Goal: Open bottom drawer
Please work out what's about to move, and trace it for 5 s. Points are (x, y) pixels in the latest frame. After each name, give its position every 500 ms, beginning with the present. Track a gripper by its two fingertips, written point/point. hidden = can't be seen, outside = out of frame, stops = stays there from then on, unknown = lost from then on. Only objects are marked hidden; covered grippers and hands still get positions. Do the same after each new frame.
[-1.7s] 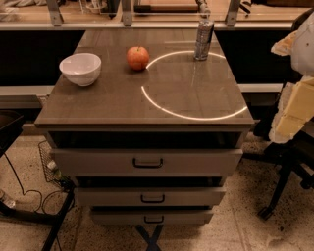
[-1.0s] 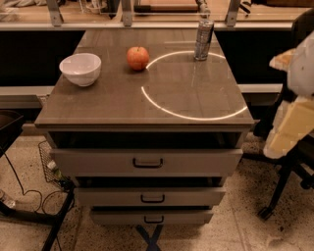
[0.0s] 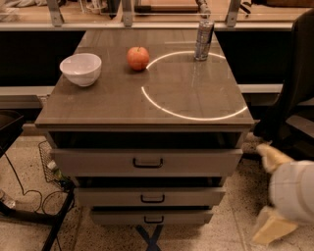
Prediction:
robot gripper with yellow fingers: (259, 148)/(255, 241) (234, 172)/(236, 248) (224, 182)/(228, 249) (223, 185)/(226, 249) (221, 188)/(223, 249) (207, 202)/(209, 249) (194, 215)/(196, 249) (183, 227)/(184, 249) (181, 228)/(183, 249) (185, 225)/(186, 249) (194, 225)/(195, 249)

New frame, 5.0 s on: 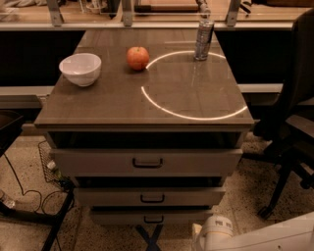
robot gripper with yellow fingers: (194, 225)/(195, 249) (189, 226)/(190, 249) (184, 228)/(185, 249) (178, 231)/(179, 249) (171, 230)/(172, 249) (163, 226)/(165, 249) (158, 224)/(161, 249) (156, 221)/(159, 249) (158, 220)/(160, 249) (159, 220)/(161, 249) (160, 219)/(161, 249)

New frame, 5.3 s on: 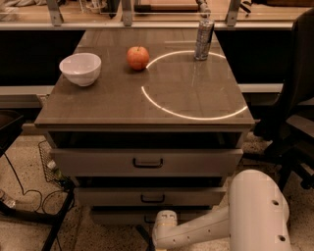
gray drawer with black handle: (152, 216) (152, 216) (152, 218) (152, 224) (152, 225) (152, 226) (152, 230) stops
robot gripper with yellow fingers: (159, 219)/(160, 249) (154, 220)/(155, 248) (153, 225)/(153, 241) (153, 235)/(153, 239) (153, 237)/(153, 240) (153, 240)/(154, 243) (156, 249)/(157, 249) (160, 249)/(160, 249) (163, 244)/(164, 247) (167, 231)/(168, 234) (171, 226)/(171, 229)

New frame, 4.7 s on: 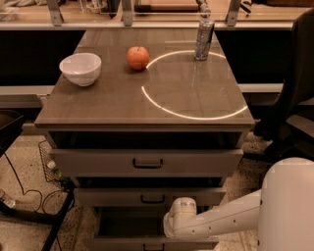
gray drawer with black handle: (152, 230) (152, 230) (152, 230) (152, 230) (152, 230) (152, 232) (152, 237) (152, 244) stops
robot gripper with yellow fingers: (169, 226)/(169, 229) (172, 226)/(172, 229) (174, 228)/(175, 231) (177, 231)/(177, 234) (179, 234)/(179, 237) (181, 239)/(181, 242) (185, 247)/(185, 249) (190, 249)/(190, 249) stops

